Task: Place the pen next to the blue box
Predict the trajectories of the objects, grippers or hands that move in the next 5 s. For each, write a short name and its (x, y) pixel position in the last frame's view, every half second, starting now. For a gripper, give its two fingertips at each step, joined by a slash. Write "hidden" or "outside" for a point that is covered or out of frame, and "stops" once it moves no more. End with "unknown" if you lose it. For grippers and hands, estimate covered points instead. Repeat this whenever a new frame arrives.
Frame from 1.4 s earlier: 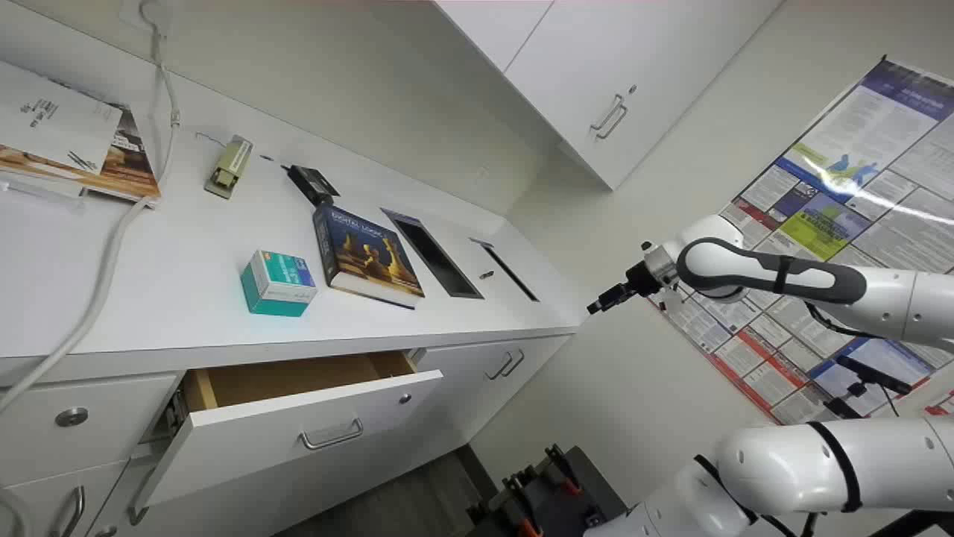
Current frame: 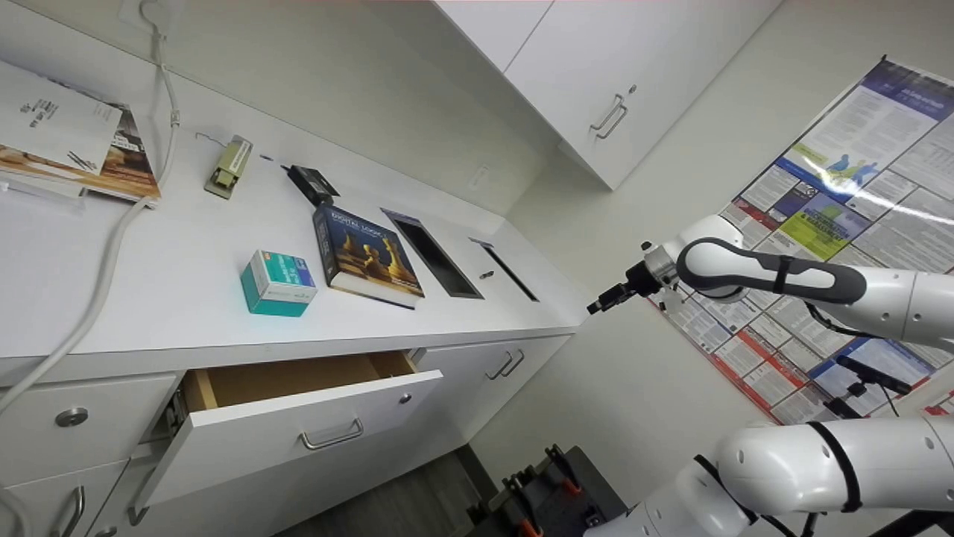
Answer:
gripper: (601, 308)/(590, 311) (601, 308)/(590, 311) (594, 288)/(576, 280) (576, 281)/(556, 268) (569, 276)/(549, 260) (530, 266)/(511, 244) (511, 270)/(494, 249) (504, 279)/(487, 259) (496, 284)/(479, 267) (488, 278)/(482, 271) (492, 264)/(489, 261)

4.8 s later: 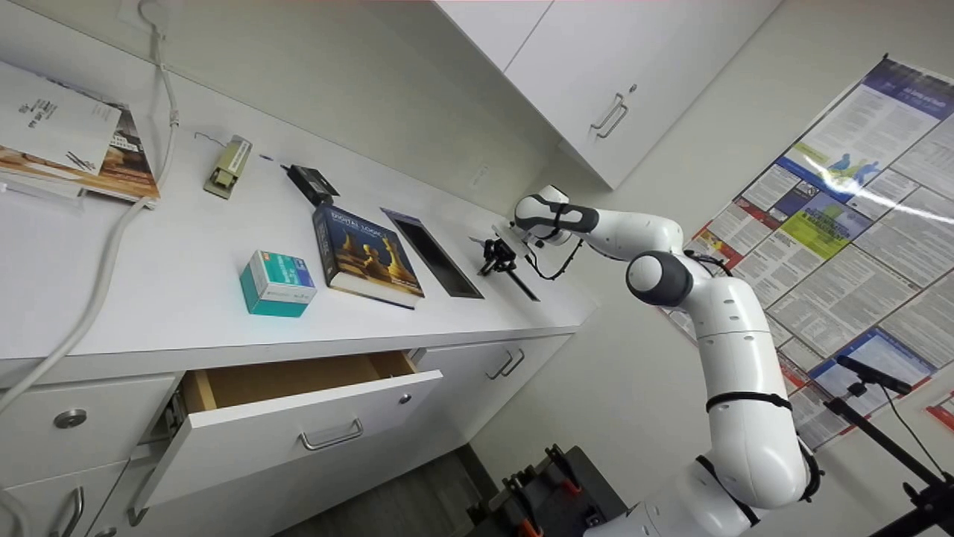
red pen: (484, 273) (506, 240) (513, 230) (510, 230) (471, 211) (430, 200) (415, 196) (371, 195) (320, 208) (283, 230) (255, 252)
gripper: (486, 275)/(484, 272) (508, 241)/(505, 238) (515, 235)/(512, 232) (514, 235)/(511, 233) (474, 214)/(471, 212) (428, 204)/(426, 203) (427, 206)/(426, 205) (373, 195)/(371, 195) (316, 223)/(313, 225) (291, 235)/(289, 238) (292, 210)/(281, 220)

